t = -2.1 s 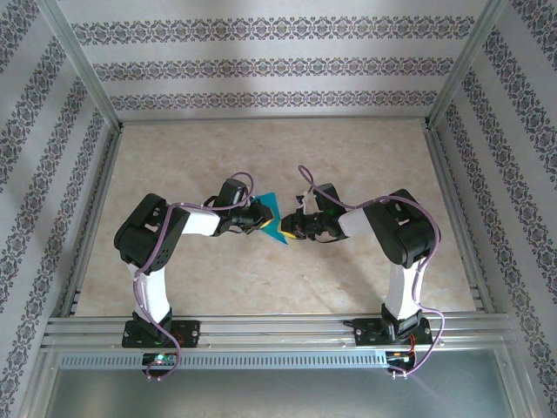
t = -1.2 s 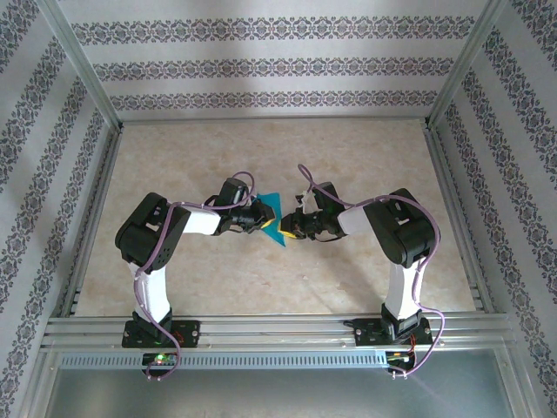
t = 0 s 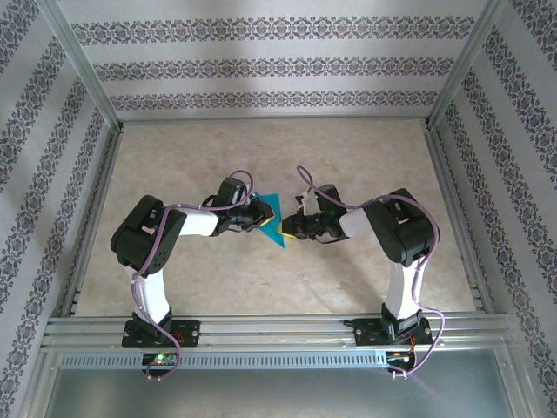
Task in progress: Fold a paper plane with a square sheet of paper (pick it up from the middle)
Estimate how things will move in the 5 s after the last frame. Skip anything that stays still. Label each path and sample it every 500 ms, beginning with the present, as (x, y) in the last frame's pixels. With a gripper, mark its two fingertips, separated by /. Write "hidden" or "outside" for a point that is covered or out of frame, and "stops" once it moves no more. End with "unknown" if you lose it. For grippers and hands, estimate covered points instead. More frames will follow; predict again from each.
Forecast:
robot's left gripper: (272, 216)/(274, 215) (275, 215)/(277, 213) (277, 214)/(279, 213) (273, 212)/(275, 210) (269, 214)/(271, 212) (261, 217)/(263, 216) (261, 220)/(263, 219) (258, 224)/(261, 223) (258, 225)/(260, 223) (257, 226)/(259, 224) (258, 217)/(260, 215)

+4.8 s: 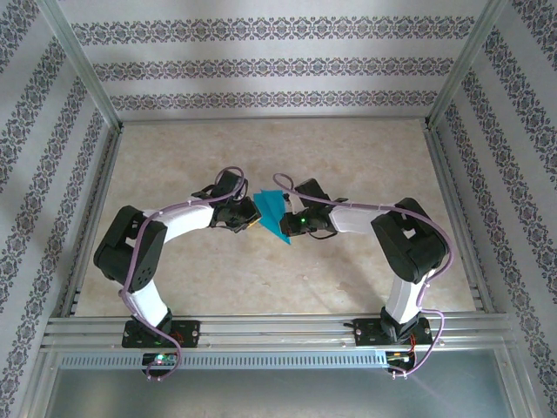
blue folded paper: (272, 213) (266, 222) (265, 223) (266, 222) stops
robot's left gripper: (256, 220)/(259, 218) (261, 220)/(264, 218) (267, 218)/(270, 216) (269, 222)/(271, 220) stops
robot's right gripper: (282, 229)/(282, 229) (275, 236)/(275, 236) (275, 237)/(275, 237) (274, 236)/(276, 237) (276, 237)/(276, 237) (276, 237)/(277, 237) (275, 236)/(277, 237) (275, 234)/(280, 235) (284, 222)/(290, 224) (274, 236)/(276, 236) (275, 239)/(276, 239)

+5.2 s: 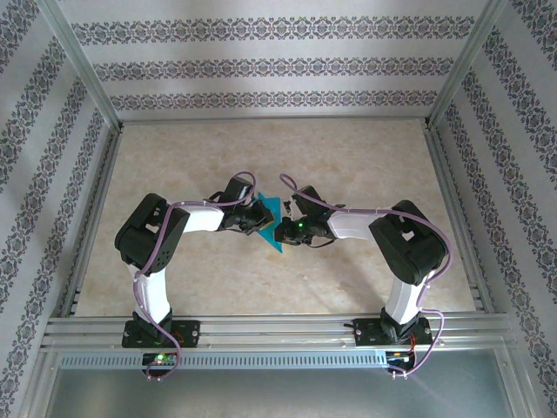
robot's right gripper: (275, 239)/(277, 240) (277, 241)/(278, 241) (277, 241)/(279, 241) (273, 240)/(274, 241) (276, 244)/(278, 244) (277, 244)/(278, 245) (277, 245)/(278, 245) (281, 250)/(283, 250) (281, 238)/(282, 238) (279, 242)/(279, 242) (286, 243)/(286, 243)

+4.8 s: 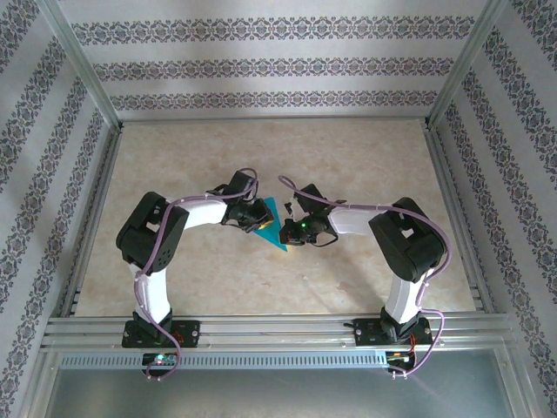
robot's left gripper: (269, 223)/(272, 221) (279, 226)/(281, 225) (280, 231)/(282, 231) (278, 227)/(279, 227) (256, 205)/(257, 204) (241, 192)/(242, 191) (264, 214)/(265, 214) (264, 211)/(265, 210) stops
robot's right gripper: (282, 242)/(282, 242) (286, 244)/(286, 244) (287, 244)/(287, 244) (288, 243)/(289, 243) (289, 242)/(289, 242) (289, 242)/(289, 242) (289, 242)/(289, 242) (284, 233)/(285, 233) (275, 226)/(275, 226) (280, 234)/(281, 234) (290, 236)/(293, 236)

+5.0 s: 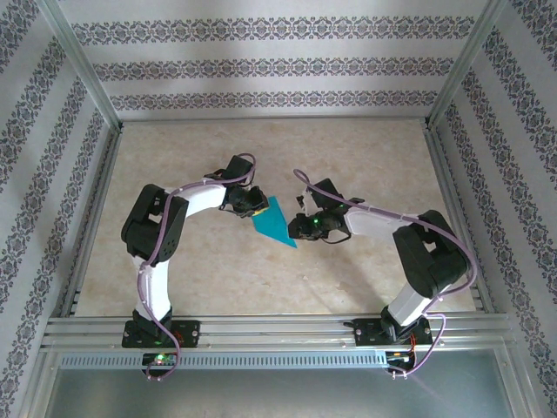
blue folded paper: (270, 219) (270, 219) (269, 216) (265, 201) (258, 189) (257, 187) (252, 181) (224, 188) (229, 198) (238, 208) (249, 216)
robot's left gripper: (262, 210)/(266, 208) (237, 214)/(246, 205) (232, 217)/(245, 202) (245, 195)/(256, 182) (260, 184)/(264, 178) (263, 181)/(264, 179) (254, 181)/(255, 181) (233, 185)/(235, 185) (238, 200)/(239, 201) (241, 210)/(245, 212) (257, 217)/(264, 222)
robot's right gripper: (289, 235)/(293, 236) (278, 213)/(287, 214) (275, 211)/(276, 212) (270, 185)/(270, 185) (267, 176)/(267, 176) (266, 176)/(267, 177) (293, 168)/(300, 175) (316, 177)/(331, 182) (325, 183)/(340, 190) (328, 186)/(343, 193) (329, 185)/(344, 193)

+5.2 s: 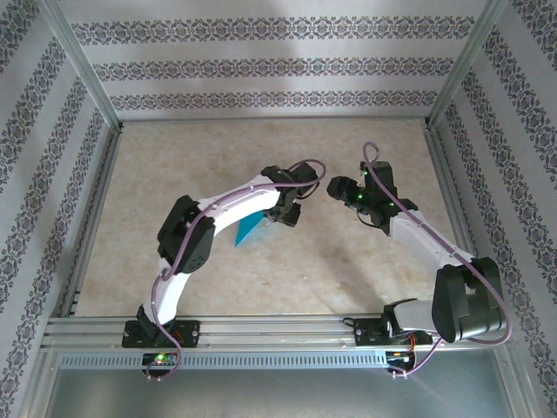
blue folded paper: (254, 218) (263, 217) (262, 217) (260, 219) (259, 219) (259, 219) (258, 219) (258, 219) (257, 218) (261, 217) (278, 212)
robot's left gripper: (275, 217)/(287, 221) (254, 218)/(266, 218) (246, 222)/(250, 221) (240, 227)/(245, 226) (239, 228)/(244, 227) (239, 228)/(244, 227) (239, 228)/(244, 227) (239, 228)/(244, 227) (239, 228)/(244, 227) (237, 226)/(244, 225) (259, 216)/(276, 222)
robot's right gripper: (331, 186)/(347, 195) (327, 187)/(343, 197) (314, 193)/(329, 203) (297, 199)/(312, 208) (275, 217)/(286, 226) (267, 223)/(276, 231) (264, 224)/(272, 231) (262, 222)/(267, 227) (267, 222)/(270, 225) (270, 220)/(270, 220) (293, 217)/(293, 217)

